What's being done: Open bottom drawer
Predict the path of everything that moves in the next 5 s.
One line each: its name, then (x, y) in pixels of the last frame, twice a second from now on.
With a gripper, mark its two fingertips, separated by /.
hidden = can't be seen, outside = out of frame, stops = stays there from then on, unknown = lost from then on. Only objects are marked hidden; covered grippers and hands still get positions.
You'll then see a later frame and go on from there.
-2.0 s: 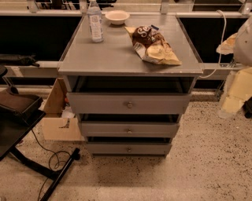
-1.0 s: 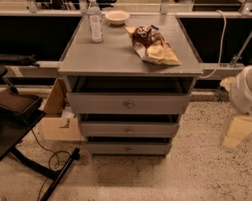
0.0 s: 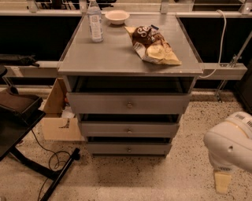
robot gripper: (217, 141)/(221, 192) (218, 141)/(223, 192) (208, 141)/(212, 189) (194, 141)/(196, 186) (182, 140)/(183, 182) (173, 139)/(173, 178) (166, 138)/(167, 175) (158, 140)/(159, 174) (150, 142)/(151, 172) (146, 142)/(147, 171) (144, 140)/(145, 168)

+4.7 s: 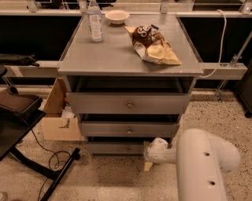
robot gripper: (145, 142)/(146, 170) (144, 140)/(144, 166) (144, 141)/(144, 162) (144, 145)/(144, 158) (144, 148)/(144, 154) (146, 149)/(146, 154) (147, 149)/(147, 154) (147, 150)/(147, 154) (147, 150)/(147, 154) (147, 150)/(147, 155) (147, 146)/(148, 161)

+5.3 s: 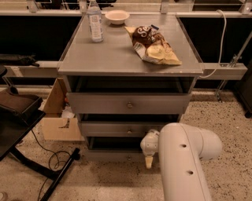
grey drawer with round knob: (129, 150) (129, 150) (129, 152) (129, 152) (129, 154) (129, 154) (129, 156) (129, 160) (129, 162) (129, 164) (129, 167)
robot gripper: (148, 143)/(149, 168) (148, 146)/(149, 171) (148, 154)/(148, 177) (149, 157)/(149, 174) (149, 159)/(149, 174) (149, 161)/(149, 171) (150, 164)/(150, 171) (150, 171)/(150, 176) (150, 175)/(150, 181) (151, 180)/(151, 186) (152, 185)/(152, 191)

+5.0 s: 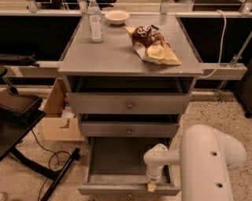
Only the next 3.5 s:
grey drawer with round knob: (129, 167) (129, 169) (129, 171) stops
robot gripper: (152, 185)/(152, 191) (152, 191)/(152, 197) (153, 196)/(153, 199) (153, 197)/(153, 199) (153, 198)/(153, 199) (154, 199)/(154, 199) (155, 197)/(155, 199) (162, 196)/(162, 199)

